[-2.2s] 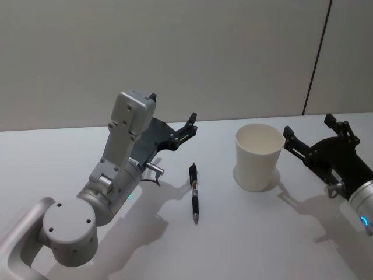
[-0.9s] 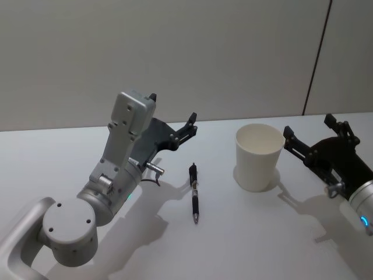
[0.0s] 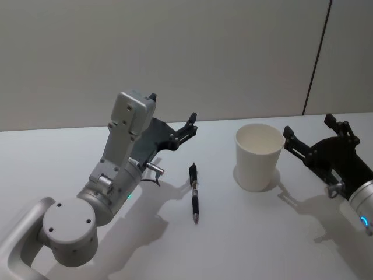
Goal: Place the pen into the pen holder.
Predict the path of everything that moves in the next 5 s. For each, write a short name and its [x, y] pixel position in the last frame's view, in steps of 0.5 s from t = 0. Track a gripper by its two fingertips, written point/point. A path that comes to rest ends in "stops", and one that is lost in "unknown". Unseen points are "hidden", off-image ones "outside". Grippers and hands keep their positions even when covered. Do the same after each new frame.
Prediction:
robot's right gripper: [287, 129]/[326, 117] [287, 129]/[326, 117] [282, 129]/[321, 115] [282, 125]/[317, 104] [309, 109]/[342, 85] [322, 128]/[352, 104] [324, 147]/[354, 125] [322, 156]/[352, 137] [316, 171]/[347, 155] [313, 178]/[343, 162] [311, 183]/[341, 168]

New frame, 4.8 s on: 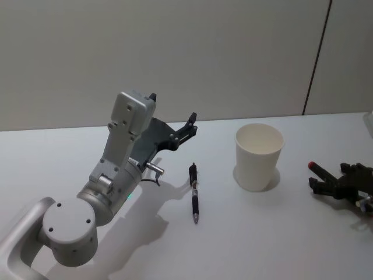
robot's right gripper: [311, 182]/[342, 166] [311, 183]/[338, 170] [312, 183]/[336, 172] [313, 183]/[334, 173] [315, 182]/[333, 174] [317, 182]/[332, 175] [318, 181]/[330, 176] [320, 181]/[329, 177] [322, 180]/[328, 177] [322, 180]/[328, 178] [320, 178]/[326, 175]

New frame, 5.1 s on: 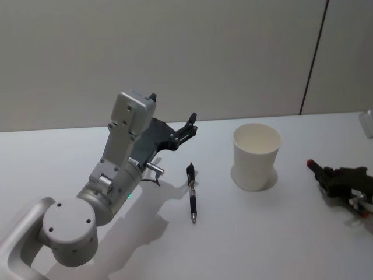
black marker with red ends: [337, 188] [328, 151] [323, 106] [317, 62] [311, 32] [298, 58] [280, 83] [270, 86] [261, 96] [257, 105] [253, 115]
robot's right gripper: [318, 175]/[324, 172] [310, 139]/[316, 136] [305, 91]/[312, 87] [300, 37]/[307, 33] [295, 2]/outside [280, 41]/[288, 36] [261, 64]/[268, 59] [251, 67]/[258, 62] [242, 77]/[248, 72] [239, 87]/[245, 83] [234, 97]/[240, 92]

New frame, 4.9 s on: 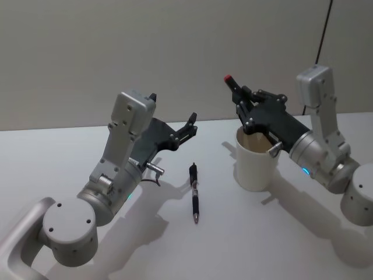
black marker with red ends: [254, 113] [253, 122] [257, 130] [257, 143] stops
robot's left gripper: [155, 98]/[192, 117] [155, 98]/[192, 117] [155, 98]/[192, 117] [155, 98]/[192, 117] [155, 98]/[192, 117] [155, 98]/[192, 117] [155, 98]/[192, 117] [155, 98]/[192, 117] [155, 100]/[193, 119] [160, 120]/[198, 138] [163, 140]/[201, 158]
robot's right gripper: [235, 94]/[242, 90] [234, 106]/[241, 101] [240, 111]/[246, 106] [235, 116]/[253, 102] [238, 116]/[269, 93] [289, 98]/[323, 77] [316, 92]/[350, 72] [315, 102]/[348, 85] [315, 120]/[348, 106] [315, 125]/[348, 112] [315, 127]/[348, 113]

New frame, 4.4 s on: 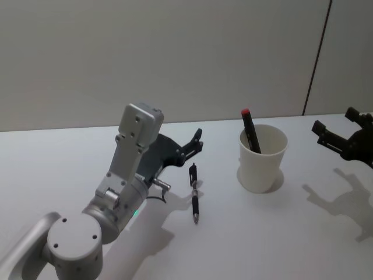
robot's left gripper: [160, 115]/[198, 134] [162, 136]/[200, 154] [168, 156]/[205, 175] [173, 168]/[209, 187] [175, 176]/[211, 196] [177, 182]/[213, 201] [177, 187]/[212, 205] [175, 194]/[211, 212] [176, 198]/[212, 216] [180, 200]/[211, 216] [187, 204]/[203, 212]

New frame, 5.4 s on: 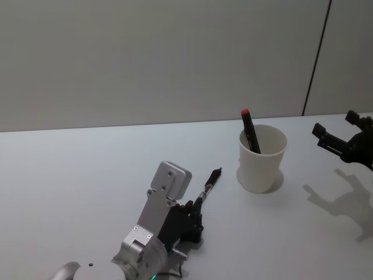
black ballpoint pen: [206, 191] [204, 190] [194, 176] [175, 136] [161, 90] [162, 65] [184, 70] [211, 86] [224, 94] [229, 97] [230, 98]
robot's left gripper: [191, 208]/[196, 210] [191, 208]/[196, 210] [183, 196]/[188, 198] [159, 157]/[165, 159] [149, 114]/[155, 115] [148, 86]/[155, 87] [169, 93]/[175, 96] [195, 111]/[201, 114] [204, 118]/[210, 122] [207, 120]/[212, 124] [207, 120]/[213, 125]
robot's right gripper: [316, 127]/[348, 114] [316, 127]/[348, 114] [316, 127]/[348, 114] [316, 127]/[348, 114] [316, 127]/[348, 114] [316, 127]/[348, 114] [310, 118]/[341, 104] [297, 87]/[321, 75] [288, 56]/[304, 46] [290, 78]/[307, 68] [286, 100]/[305, 94]

